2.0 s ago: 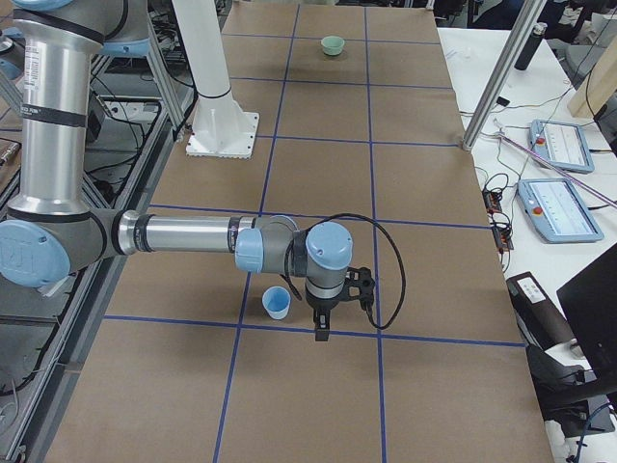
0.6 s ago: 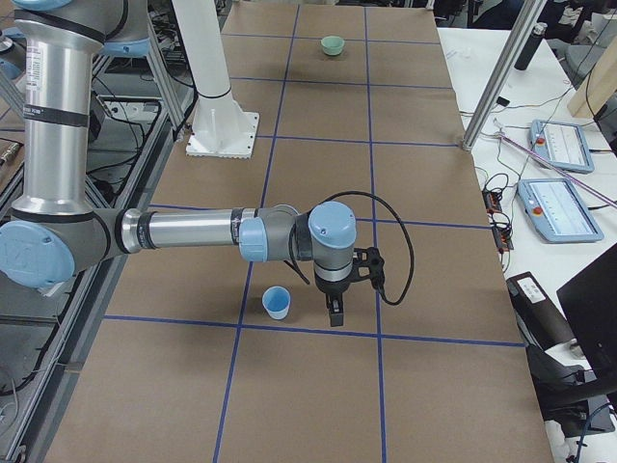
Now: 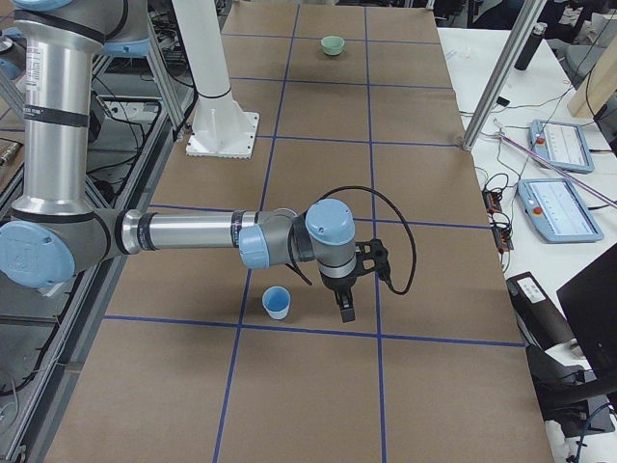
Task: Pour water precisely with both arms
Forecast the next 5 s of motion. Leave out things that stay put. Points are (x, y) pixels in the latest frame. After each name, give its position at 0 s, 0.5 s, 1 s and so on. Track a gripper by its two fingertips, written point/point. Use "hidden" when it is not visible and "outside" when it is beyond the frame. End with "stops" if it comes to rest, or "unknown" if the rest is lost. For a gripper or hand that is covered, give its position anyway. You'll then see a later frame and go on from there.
light green bowl: (333, 45) (333, 45) (333, 45) (333, 45) (333, 45) (336, 48) (341, 51) (346, 54) (342, 80) (338, 108) (331, 126)
robot's left gripper: outside outside/(356, 1) (352, 13)/(345, 20) (347, 30)/(341, 37) (345, 36)/(338, 41) (341, 43)/(340, 43) (342, 43)/(342, 43) (349, 48)/(348, 48) (352, 72)/(352, 73) (342, 105)/(342, 105) (331, 121)/(331, 121)

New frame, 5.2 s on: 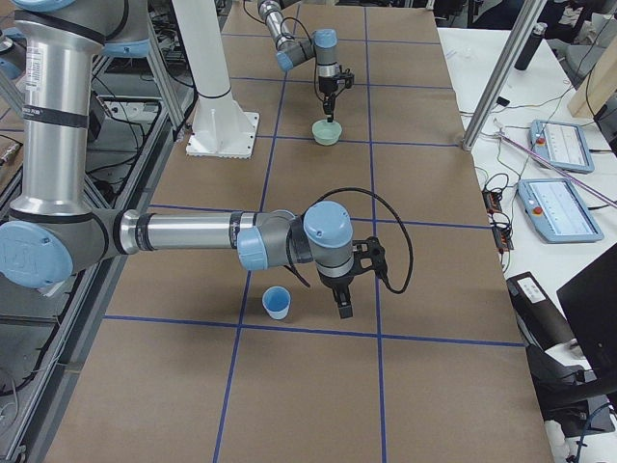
robot's left gripper: (331, 122)/(330, 123) (334, 111)/(330, 117) (336, 77)/(329, 86) (354, 38)/(344, 46) (367, 4)/(357, 10) outside/(355, 3) stops
robot's right gripper: (337, 278)/(345, 311) (337, 277)/(345, 310) (332, 265)/(336, 299) (311, 248)/(308, 280) (302, 243)/(294, 274) (286, 254)/(283, 284) (278, 267)/(280, 296) (282, 288)/(285, 315) (280, 298)/(282, 319) (276, 308)/(277, 321) (277, 308)/(278, 322)

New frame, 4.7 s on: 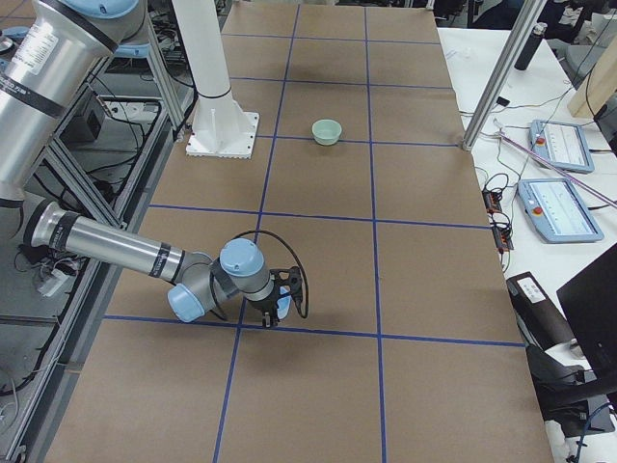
light blue cup: (277, 303) (277, 303) (281, 299) (289, 293) (298, 286) (327, 257) (355, 227) (357, 198) (350, 169) (343, 151) (336, 143)
robot's left gripper: outside/(353, 4) outside/(352, 4) outside/(352, 4) outside/(353, 2) outside stops
robot's right gripper: (276, 308)/(277, 321) (277, 308)/(278, 321) (276, 309)/(277, 318) (284, 306)/(284, 307) (299, 296)/(299, 297) (327, 275)/(327, 276) (357, 237)/(357, 238) (370, 197)/(371, 197) (357, 163)/(357, 163) (342, 147)/(342, 148) (332, 136)/(332, 137)

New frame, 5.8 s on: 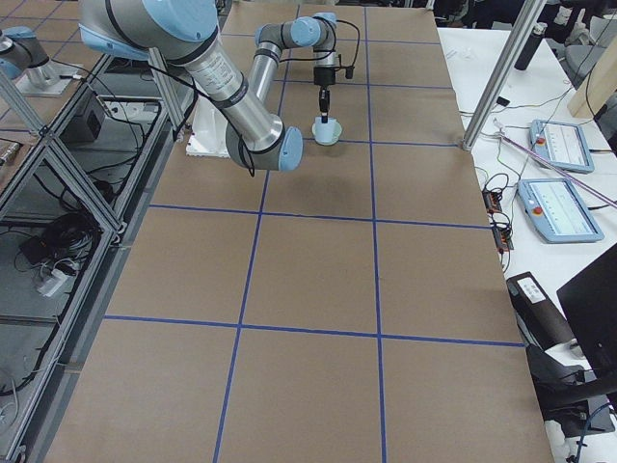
light blue cup: (325, 130) (324, 128) (324, 127) (324, 124) stops
robot's right gripper: (325, 125)/(325, 125) (325, 121)/(325, 121) (325, 120)/(325, 120) (324, 114)/(324, 114) stops

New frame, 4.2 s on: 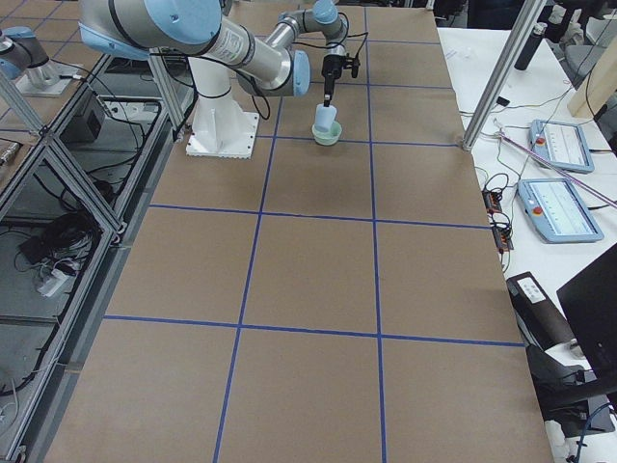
light blue cup: (325, 118) (326, 120) (326, 117) (327, 112) (331, 109) (336, 111) (346, 128) (356, 144) (365, 161) (356, 186) (347, 210)
robot's right gripper: (326, 109)/(326, 108) (326, 110)/(326, 110) (326, 112)/(326, 112) (327, 104)/(327, 104) (330, 96)/(330, 96) (339, 102)/(339, 102) (344, 116)/(344, 116) (358, 140)/(358, 140) (366, 164)/(366, 164) (358, 192)/(358, 193) (347, 209)/(347, 209)

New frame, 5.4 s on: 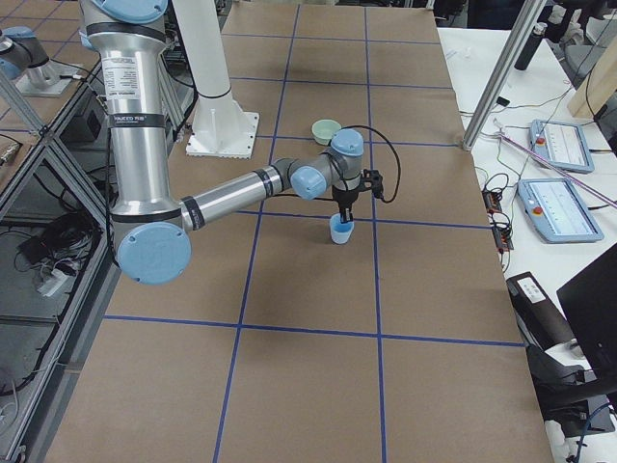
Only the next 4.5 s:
robot's left gripper: outside outside outside outside outside/(364, 0) (365, 19)/(360, 23) (352, 56)/(350, 62) (333, 89)/(331, 97) (319, 103)/(317, 112) (318, 113)/(317, 122)
robot's right gripper: (344, 220)/(344, 222) (344, 223)/(345, 226) (355, 207)/(358, 221) (369, 215)/(375, 240) (368, 266)/(376, 295) (348, 305)/(353, 337) (340, 313)/(344, 346) (336, 316)/(339, 349) stops

